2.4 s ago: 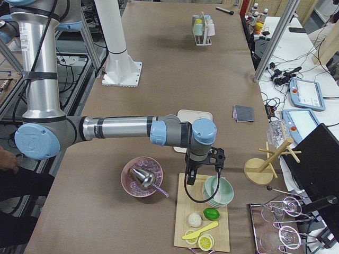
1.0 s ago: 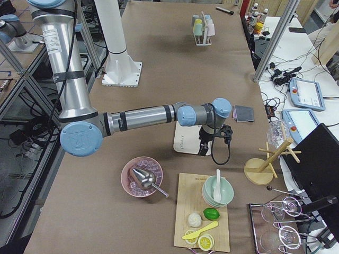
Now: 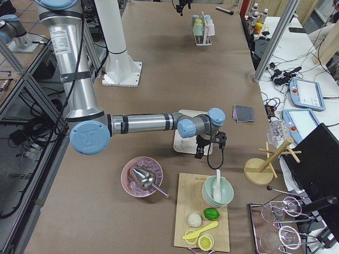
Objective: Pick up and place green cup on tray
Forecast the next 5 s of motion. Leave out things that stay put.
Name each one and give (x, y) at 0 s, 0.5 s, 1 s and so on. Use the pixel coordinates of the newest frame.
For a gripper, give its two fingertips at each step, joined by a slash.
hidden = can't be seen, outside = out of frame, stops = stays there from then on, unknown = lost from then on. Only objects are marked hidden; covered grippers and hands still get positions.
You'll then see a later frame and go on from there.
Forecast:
cream tray: (193, 132) (193, 132) (193, 132) (193, 132) (194, 133) (194, 133) (194, 131) (194, 127) (196, 114) (198, 101) (195, 89)
robot's left gripper: (190, 11)/(182, 17) (190, 17)/(181, 22) (193, 19)/(185, 20) (189, 23)/(184, 22) (189, 27)/(185, 25) (192, 30)/(187, 28) (195, 32)/(190, 30) (196, 32)/(191, 30) (196, 34)/(191, 31) (197, 33)/(192, 31) (199, 33)/(194, 30)
robot's right gripper: (198, 145)/(196, 158) (194, 151)/(193, 162) (193, 152)/(192, 160) (192, 152)/(191, 159) (191, 153)/(191, 157) (191, 154)/(191, 156) (191, 153)/(191, 154) (191, 146)/(191, 147) (191, 136)/(191, 137) (194, 123)/(194, 124) (199, 104)/(199, 104)

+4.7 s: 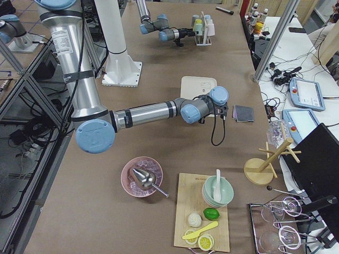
cream tray: (199, 95) (193, 85) (187, 74) (182, 67) (180, 70) stops
green cup: (198, 23) (198, 23) (198, 23) (198, 23) (198, 23) (199, 21) (200, 19) (200, 22) (198, 27) (194, 36) (189, 48)
robot's left gripper: (198, 33)/(193, 31) (200, 33)/(195, 30) (202, 32)/(196, 29) (202, 31)/(197, 29) (203, 32)/(198, 30) (205, 31)/(201, 28) (203, 25)/(200, 22) (203, 18)/(200, 17) (203, 23)/(200, 26) (200, 38)/(195, 45) (195, 52)/(188, 57)
robot's right gripper: (198, 116)/(198, 117) (198, 95)/(198, 95) (187, 82)/(187, 82) (179, 81)/(179, 82) (179, 80)/(178, 84) (185, 78)/(185, 89) (190, 91)/(193, 103) (188, 109)/(193, 122) (181, 125)/(187, 139) (180, 144)/(186, 161) (172, 165)/(175, 183)

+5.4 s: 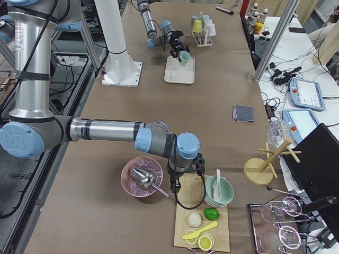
green cup: (184, 58) (184, 60) (183, 63) (182, 65) stops
robot's left gripper: (189, 59)/(182, 62) (187, 64)/(180, 66) (187, 66)/(179, 68) (186, 67)/(179, 69) (187, 67)/(178, 70) (188, 64)/(177, 67) (196, 51)/(186, 55) (218, 33)/(209, 41) outside/(228, 9) outside outside
robot's right gripper: (170, 169)/(172, 188) (170, 169)/(171, 189) (171, 169)/(171, 189) (172, 169)/(172, 189) (171, 170)/(171, 189) (172, 170)/(172, 189) (172, 169)/(172, 188) (173, 169)/(173, 188) (174, 167)/(173, 186) (175, 165)/(174, 184) (176, 164)/(174, 183)

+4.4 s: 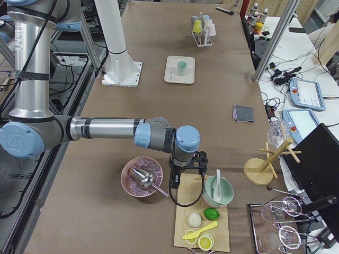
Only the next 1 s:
robot's left gripper: outside outside outside/(195, 1)

